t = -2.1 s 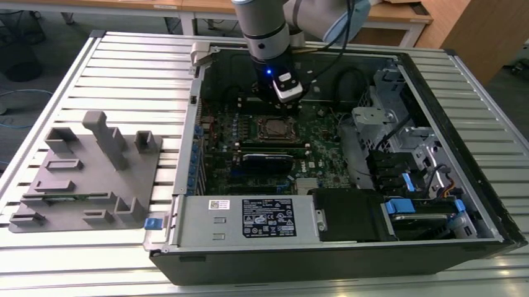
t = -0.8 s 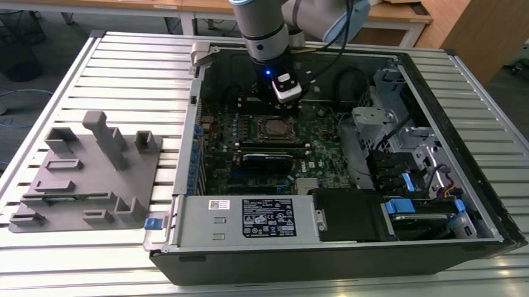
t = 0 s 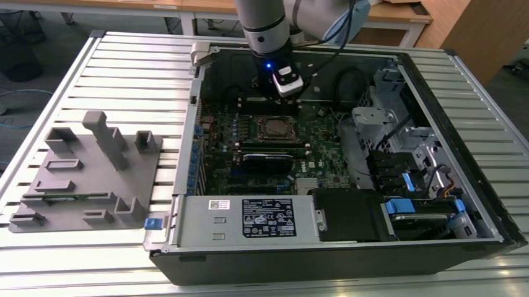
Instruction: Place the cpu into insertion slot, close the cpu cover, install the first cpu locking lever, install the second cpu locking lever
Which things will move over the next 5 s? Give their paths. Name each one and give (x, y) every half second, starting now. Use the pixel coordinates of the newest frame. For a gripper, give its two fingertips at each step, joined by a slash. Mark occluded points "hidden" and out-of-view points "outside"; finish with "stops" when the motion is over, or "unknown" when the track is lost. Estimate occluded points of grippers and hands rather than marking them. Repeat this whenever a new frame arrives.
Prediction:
metal cpu locking lever: (260, 111) (260, 111) (260, 111) (260, 111) (260, 111) (260, 111) (260, 112) (260, 113) (260, 114) (260, 118) (260, 123)
gripper: (288, 115)/(287, 115) (288, 115)/(288, 115) (286, 115)/(285, 115) (280, 116)/(280, 116) (275, 117)/(275, 117) (275, 117)/(275, 117) (274, 119)/(273, 119) (273, 122)/(273, 122) (273, 124)/(273, 124) (277, 125)/(277, 125) (280, 127)/(280, 127)

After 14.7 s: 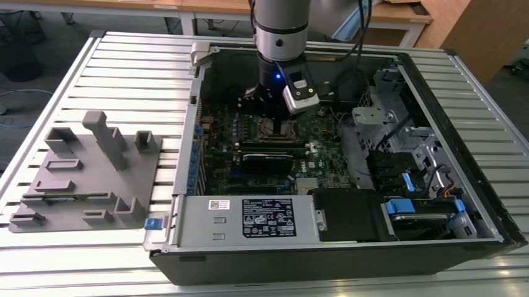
gripper: (280, 137)/(279, 137) (276, 138)/(276, 138) (272, 140)/(271, 140) (268, 141)/(268, 141) (268, 142)/(267, 142) stops

